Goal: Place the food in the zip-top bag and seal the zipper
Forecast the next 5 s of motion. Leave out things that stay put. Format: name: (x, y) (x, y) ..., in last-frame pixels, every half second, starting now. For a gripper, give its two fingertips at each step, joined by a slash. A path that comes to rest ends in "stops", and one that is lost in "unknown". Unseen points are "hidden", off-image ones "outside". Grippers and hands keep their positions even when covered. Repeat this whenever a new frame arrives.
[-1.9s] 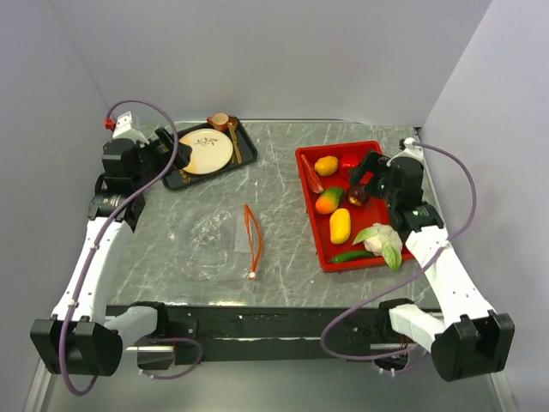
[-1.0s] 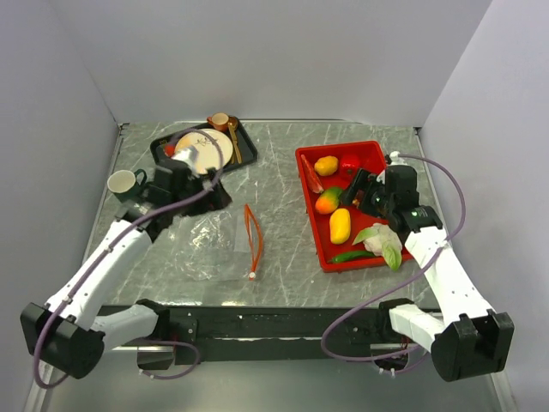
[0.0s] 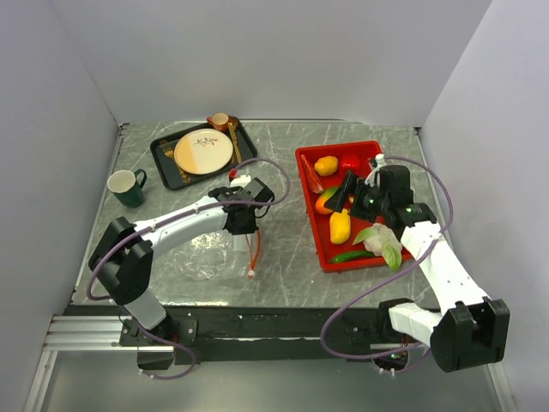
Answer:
clear zip-top bag with orange zipper: (218, 244) (222, 237) (224, 236) (231, 231) stops
white cauliflower with green leaves: (382, 242) (382, 242) (382, 242) (382, 242) (382, 242) (382, 242) (380, 240) (374, 234) (363, 222) (319, 206) (278, 209)
robot's left gripper: (241, 231)/(246, 230) (241, 216)/(241, 216) (240, 218)/(240, 218) (239, 218)/(239, 218) (237, 216)/(237, 216) (242, 214)/(242, 214) (246, 213)/(246, 213) (246, 214)/(246, 214) (246, 214)/(246, 214) (248, 215)/(248, 215) (251, 213)/(251, 213)
robot's right gripper: (325, 204)/(346, 212) (282, 220)/(292, 222) (254, 208)/(266, 210) (268, 207)/(268, 207) (266, 200)/(281, 202) (346, 193)/(369, 207) (381, 228)/(403, 249) (373, 225)/(391, 245) (370, 213)/(383, 226) (313, 201)/(327, 205) (272, 210)/(286, 209)

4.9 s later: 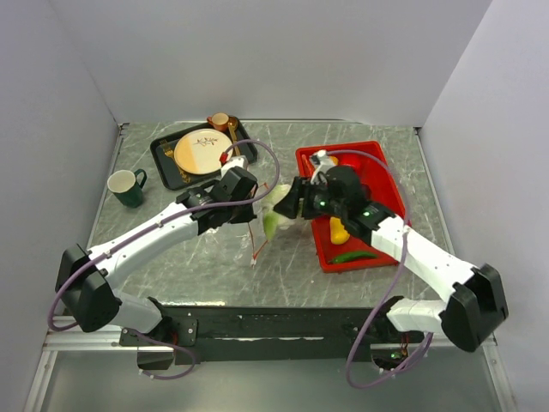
clear zip-top bag with orange zipper: (232, 228) (233, 229) (235, 227) (242, 222) (240, 223) (234, 227) (237, 226) (243, 223) (247, 224) stops
white cauliflower with green leaves: (280, 209) (269, 216) (262, 218) (270, 207) (272, 211) (268, 215) (265, 221) (270, 215) (252, 228) stops
robot's left gripper: (250, 214)/(250, 214) (252, 212)/(252, 212) (249, 211)/(249, 211) (249, 206)/(249, 206) (250, 206)/(250, 206) (251, 204)/(252, 204) (255, 204)/(255, 204) stops
robot's right gripper: (275, 207)/(290, 206) (263, 216)/(278, 214) (254, 218)/(271, 215) (257, 216)/(282, 212) (260, 207)/(286, 203) (254, 215)/(279, 210) (256, 223)/(274, 218) (260, 218)/(284, 211) (266, 199)/(292, 194) (286, 215)/(305, 217) (284, 228)/(295, 229)

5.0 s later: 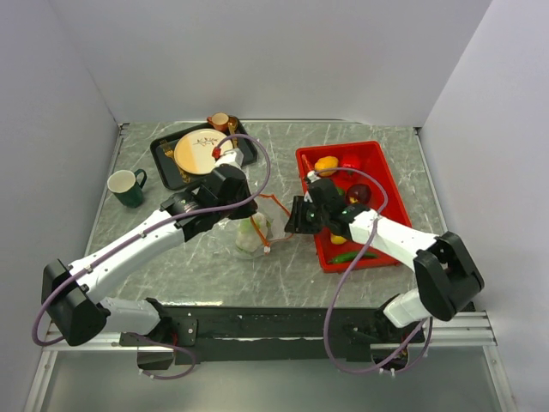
clear zip-top bag with orange zipper: (250, 225) (274, 210) (211, 204) (236, 215) (250, 218) (260, 232) stops
white cauliflower with green leaves: (251, 233) (281, 218) (184, 221) (223, 227) (242, 228) (247, 229) (247, 229) (247, 230) stops
robot's left gripper: (255, 205)/(256, 205) (254, 210)/(254, 210) (211, 174)/(212, 173) (239, 210)/(240, 210) (254, 193)/(257, 192) (257, 195)/(261, 194) (269, 203)/(287, 201) (296, 224)/(313, 225) (288, 228)/(301, 229) (296, 219)/(303, 220) (290, 219)/(291, 219)
robot's right gripper: (285, 229)/(293, 229) (269, 187)/(269, 187) (261, 189)/(261, 189) (264, 214)/(267, 213) (296, 190)/(316, 193) (330, 194)/(349, 201) (326, 181)/(346, 186) (349, 173)/(369, 182) (348, 174)/(368, 183) (345, 181)/(364, 190) (329, 184)/(346, 190)

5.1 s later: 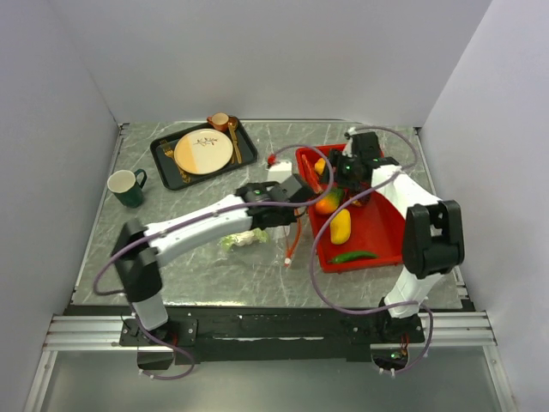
watermelon slice: (311, 174) (313, 174) (315, 173) (311, 168) (292, 213) (282, 225) (274, 221) (267, 218) (272, 222) stops
robot's left gripper: (282, 215)/(283, 215) (267, 208)/(267, 208) (265, 212)/(265, 211) (265, 208)/(266, 208) (265, 204)/(267, 204) (265, 206)/(267, 206) (266, 207)/(268, 207) (266, 206)/(268, 206) (256, 198)/(259, 197) (260, 199)/(262, 199) (262, 201)/(264, 200)
robot's right gripper: (319, 182)/(336, 186) (314, 185)/(327, 185) (318, 186)/(320, 186) (313, 187)/(316, 187) (301, 230)/(303, 229) (291, 238)/(293, 238) (279, 232)/(282, 231) (267, 225)/(275, 224) (281, 204)/(300, 203) (335, 217)/(360, 227) (334, 221)/(355, 232)

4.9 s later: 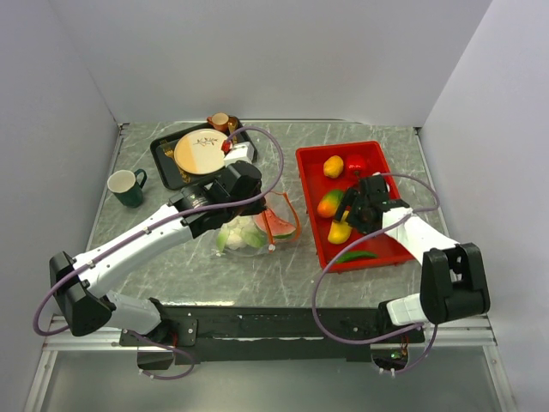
clear zip-top bag with orange zipper: (256, 224) (256, 224) (255, 224) (255, 224) (254, 225) (254, 225) (254, 226) (257, 234) stops
oblong yellow fruit: (341, 227) (341, 227) (328, 225) (308, 224) (287, 224) (272, 226) (261, 231) (265, 241) (267, 246) stops
robot's left gripper: (262, 200)/(264, 200) (262, 201)/(264, 201) (263, 202)/(265, 201) (264, 202)/(266, 201) (264, 202)/(267, 202) (263, 200)/(266, 200) (254, 193)/(257, 193) (251, 198)/(270, 195) (282, 228)/(301, 231) (288, 237)/(301, 239) (287, 236)/(289, 236)
robot's right gripper: (335, 220)/(357, 231) (334, 223)/(349, 231) (336, 207)/(350, 214) (301, 212)/(315, 214) (277, 223)/(290, 222) (261, 218)/(274, 217) (257, 214)/(278, 212) (302, 196)/(329, 199) (346, 199)/(371, 211) (353, 203)/(377, 216) (352, 204)/(375, 217)

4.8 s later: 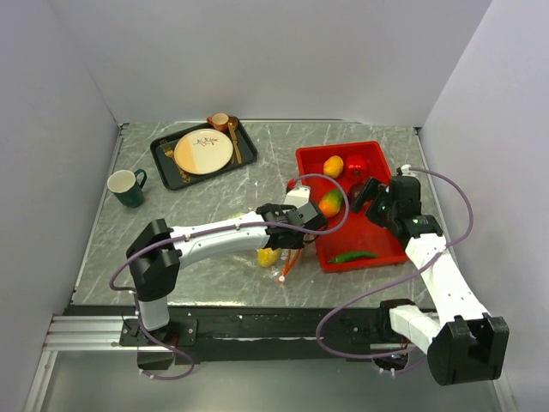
clear zip-top bag with orange zipper: (259, 239) (259, 233) (259, 227) stops
oblong yellow fruit: (269, 246) (266, 240) (263, 234) stops
dark red apple: (360, 194) (360, 194) (360, 194) (360, 194) (361, 194) (329, 202) (298, 217) (283, 215) (269, 211) (257, 213) hidden
robot's left gripper: (285, 238)/(293, 239) (285, 227)/(285, 227) (264, 202)/(264, 202) (263, 203)/(263, 203) (263, 204)/(263, 204) (265, 205)/(265, 205) (267, 206)/(267, 206) (271, 207)/(271, 207) (268, 205)/(268, 205) (265, 201)/(265, 201) (263, 200)/(263, 200)
robot's right gripper: (352, 204)/(376, 217) (350, 204)/(373, 217) (350, 186)/(372, 200) (352, 187)/(372, 198) (353, 188)/(370, 198) (339, 178)/(356, 185) (295, 215)/(309, 217) (282, 218)/(297, 220) (263, 201)/(279, 205) (255, 203)/(275, 207) (277, 193)/(300, 199)

